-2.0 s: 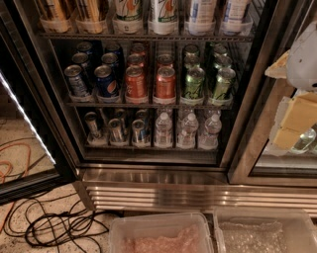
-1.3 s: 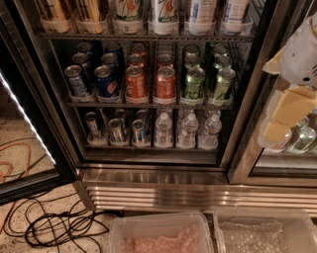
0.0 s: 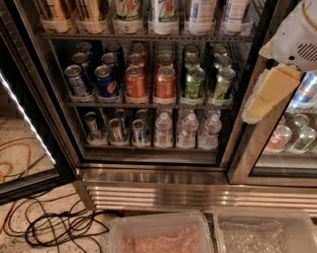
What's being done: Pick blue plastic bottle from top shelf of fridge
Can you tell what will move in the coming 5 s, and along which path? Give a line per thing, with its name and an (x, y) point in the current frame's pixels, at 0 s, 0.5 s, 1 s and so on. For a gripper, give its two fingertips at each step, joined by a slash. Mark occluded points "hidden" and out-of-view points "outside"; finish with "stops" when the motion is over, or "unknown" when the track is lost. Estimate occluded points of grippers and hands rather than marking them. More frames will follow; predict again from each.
robot gripper with yellow fingers: (247, 121)/(260, 53) (230, 95)/(248, 64) (224, 76)/(243, 62) (219, 71)/(240, 61) (210, 65)/(237, 59) (207, 60)/(238, 55) (204, 49)/(239, 45) (212, 45)/(246, 39) (220, 41)/(253, 32) (226, 38)/(258, 28) (227, 39)/(260, 29)

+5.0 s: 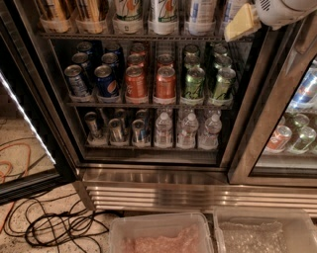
robot gripper with yellow fingers: (227, 39)/(260, 29) (230, 30)/(262, 21) (225, 24)/(259, 16) (219, 20)/(254, 13) (213, 16)/(250, 9) (216, 15)/(251, 8) (223, 15)/(254, 9) (225, 13)/(255, 7) (223, 8)/(255, 4) (222, 5)/(256, 2) (221, 6)/(256, 2)

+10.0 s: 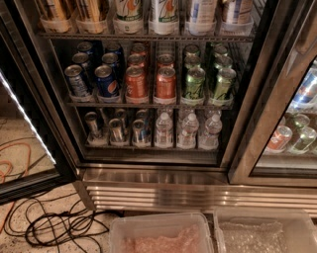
plastic bottle with blue and white label: (238, 5) (238, 3) (239, 1) (240, 0) (241, 0) (245, 1) (255, 4) (258, 16) (258, 24) (231, 58) (216, 83)
robot gripper with yellow fingers: outside outside outside outside outside outside (235, 4)/(268, 1) (237, 22)/(272, 20) (236, 31)/(272, 30) (209, 67)/(246, 69) (194, 92)/(232, 95)

